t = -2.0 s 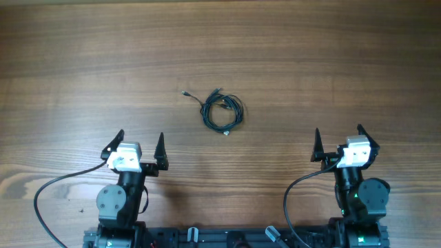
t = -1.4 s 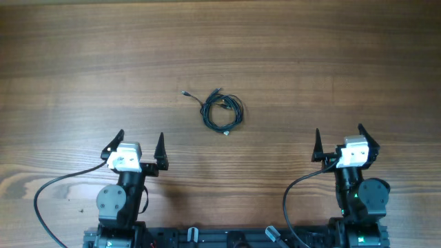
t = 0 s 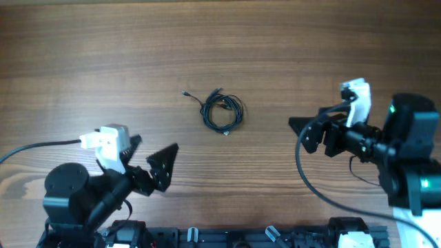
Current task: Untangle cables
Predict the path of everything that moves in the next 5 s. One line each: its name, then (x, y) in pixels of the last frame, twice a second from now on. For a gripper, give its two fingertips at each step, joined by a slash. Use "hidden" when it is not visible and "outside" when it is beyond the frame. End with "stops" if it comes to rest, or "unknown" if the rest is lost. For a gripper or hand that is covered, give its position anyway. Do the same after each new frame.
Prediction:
thick black cable: (222, 112) (222, 112) (222, 112) (222, 112) (222, 112) (223, 112) (225, 112) (223, 113) (213, 114) (204, 115) (200, 114)
thin black cable: (222, 112) (222, 112) (222, 112) (222, 112) (222, 112) (223, 112) (225, 112) (223, 113) (213, 114) (204, 115) (199, 114)
black USB cable: (222, 112) (222, 112) (222, 112) (222, 112) (222, 112) (223, 112) (225, 112) (223, 113) (213, 114) (204, 115) (199, 114)
robot's left gripper: (141, 137)/(175, 145) (173, 126)/(190, 119) (195, 121)/(212, 119) (194, 108)/(211, 106) (202, 114)/(213, 112) (208, 113)/(210, 113) (208, 118)/(215, 116) (211, 116)/(211, 116) (214, 108)/(214, 108) (182, 111)/(206, 103) (175, 113)/(186, 109)
robot's right gripper: (290, 121)/(317, 112) (265, 144)/(294, 136) (250, 131)/(279, 117) (238, 137)/(266, 121) (238, 138)/(267, 121) (239, 139)/(268, 123) (240, 140)/(269, 124) (239, 133)/(268, 117) (226, 121)/(254, 110) (225, 121)/(253, 110) (205, 125)/(231, 111)

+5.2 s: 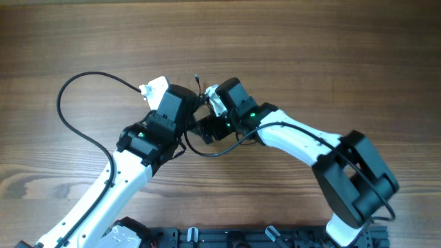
thick black cable: (198, 114) (201, 115) (217, 122) (233, 106) (245, 96) (241, 102) (211, 112) (197, 125) (198, 132) (198, 132) (209, 133)
thin black cable: (196, 114) (198, 114) (214, 121) (231, 107) (245, 98) (241, 103) (214, 113) (201, 126) (200, 133) (200, 133) (211, 137)
black USB cable: (197, 114) (200, 114) (216, 121) (232, 106) (245, 97) (241, 102) (211, 112) (197, 125) (198, 132) (198, 132) (209, 133)
robot's left gripper: (172, 112)/(182, 108) (147, 123)/(153, 118) (164, 124)/(165, 124) (198, 103)/(219, 97) (225, 97)/(237, 94) (242, 97)/(242, 97) (169, 126)/(169, 126) (153, 113)/(179, 104) (147, 115)/(170, 104) (146, 121)/(171, 109) (148, 123)/(172, 111)
robot's right gripper: (196, 130)/(219, 117) (201, 113)/(220, 105) (228, 109)/(228, 109) (255, 83)/(255, 83) (250, 86)/(250, 86) (250, 89)/(250, 89) (297, 90)/(300, 90) (226, 134)/(253, 112) (202, 165)/(216, 143) (194, 165)/(199, 144) (207, 148)/(207, 148)

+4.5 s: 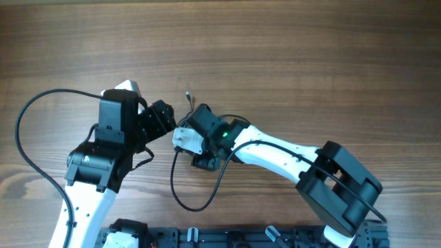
thick black cable: (198, 132) (210, 133) (222, 134) (224, 131) (226, 127) (224, 125) (236, 115) (247, 105) (248, 100) (246, 92) (242, 94)
thin black cable: (200, 133) (212, 137) (224, 142) (227, 140) (228, 137) (227, 134) (237, 122) (246, 111) (247, 108) (244, 100) (239, 100)
black USB cable: (198, 132) (210, 133) (222, 134) (224, 131) (226, 128) (224, 126) (235, 117) (246, 109) (247, 105) (244, 97) (240, 98)
robot's left gripper: (146, 121)/(171, 109) (148, 123)/(172, 112) (147, 129)/(173, 117) (147, 131)/(172, 119) (147, 132)/(172, 120) (150, 133)/(172, 123) (169, 115)/(192, 107) (212, 96)/(224, 95) (218, 101)/(230, 103) (227, 107)/(238, 110) (231, 91)/(233, 91)
robot's right gripper: (195, 163)/(199, 145) (206, 141)/(206, 141) (231, 117)/(262, 91) (209, 132)/(235, 113) (223, 121)/(249, 111) (240, 124)/(241, 124) (249, 81)/(249, 81) (239, 100)/(239, 100) (251, 87)/(252, 86) (246, 83)/(246, 82) (240, 86)/(241, 85)

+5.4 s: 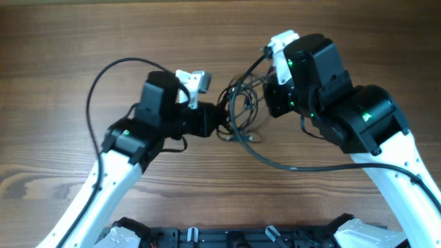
thick black cable: (240, 109) (175, 156) (167, 155) (174, 134) (198, 77) (221, 127) (204, 110) (229, 124) (242, 130) (228, 126) (232, 127)
thin black cable: (240, 112) (174, 157) (163, 156) (168, 136) (192, 82) (226, 154) (206, 127) (234, 139) (248, 145) (233, 145) (236, 145)
black USB cable: (240, 110) (175, 156) (166, 155) (172, 135) (194, 81) (226, 153) (206, 126) (234, 139) (248, 145) (233, 144) (237, 144)
robot's left gripper: (223, 115)/(223, 115) (138, 124)/(143, 124) (131, 107)/(133, 106) (107, 144)/(115, 137) (112, 145)/(122, 138) (144, 138)/(154, 138) (177, 133)/(186, 140) (220, 108)/(226, 112) (250, 116)/(250, 116) (173, 122)/(173, 122) (207, 144)/(214, 143)
robot's right gripper: (273, 79)/(274, 79) (288, 73)/(305, 67) (220, 141)/(234, 121) (181, 171)/(191, 143) (196, 72)/(196, 72) (211, 76)/(211, 76) (197, 55)/(197, 55) (203, 76)/(203, 75) (207, 85)/(207, 85) (218, 73)/(219, 72) (217, 73)/(218, 73)

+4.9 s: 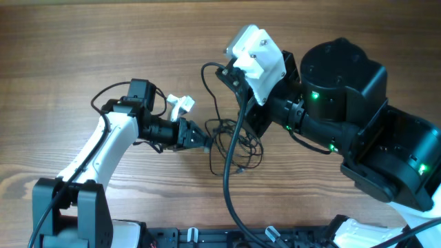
thick black cable: (230, 127) (239, 127) (230, 115) (265, 77) (403, 155) (331, 68) (416, 101) (427, 105) stops
thin black cable: (234, 145) (245, 145) (231, 131) (169, 114) (141, 126) (219, 145) (235, 164) (233, 168) (228, 165) (232, 155) (242, 139)
black USB cable: (234, 144) (246, 144) (233, 130) (187, 110) (193, 160) (254, 176) (271, 189) (274, 189) (271, 188) (265, 167) (257, 133)
robot's left gripper: (204, 142)/(210, 141) (227, 144)/(232, 158) (233, 110)/(233, 110) (120, 128)/(120, 128) (109, 130)/(109, 130) (207, 131)/(207, 131) (232, 155)/(235, 158) (220, 138)/(230, 146) (177, 115)/(195, 116) (174, 122)/(193, 124) (204, 121)/(222, 127)
robot's right gripper: (218, 73)/(219, 73) (217, 75)/(218, 74) (218, 79)/(219, 79) (356, 44)/(357, 44) outside outside outside (398, 51)/(413, 83) (261, 119)/(294, 113) (258, 150)/(258, 150) (241, 40)/(244, 39)

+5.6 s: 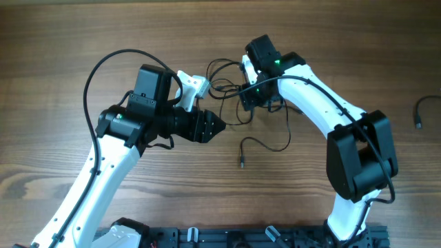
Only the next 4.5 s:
thin black cable: (254, 121) (254, 121) (254, 121) (265, 114) (267, 117) (242, 131) (201, 146) (190, 146) (211, 150) (238, 155)
black USB cable: (247, 93) (247, 93) (247, 93) (267, 74) (271, 78) (331, 104) (407, 109) (426, 64) (433, 68) (431, 79)
robot's left gripper: (207, 119)/(224, 126) (206, 120)/(224, 128) (205, 121)/(223, 128) (221, 88)/(236, 98) (264, 95)/(279, 107) (230, 122)/(230, 122) (137, 138)/(137, 138) (140, 142)/(140, 142) (155, 142)/(155, 142) (189, 109)/(198, 110)
robot's right gripper: (243, 103)/(261, 97) (224, 91)/(243, 94) (239, 113)/(240, 113) (258, 39)/(258, 39) (258, 46)/(258, 46) outside outside outside outside (255, 86)/(283, 73)

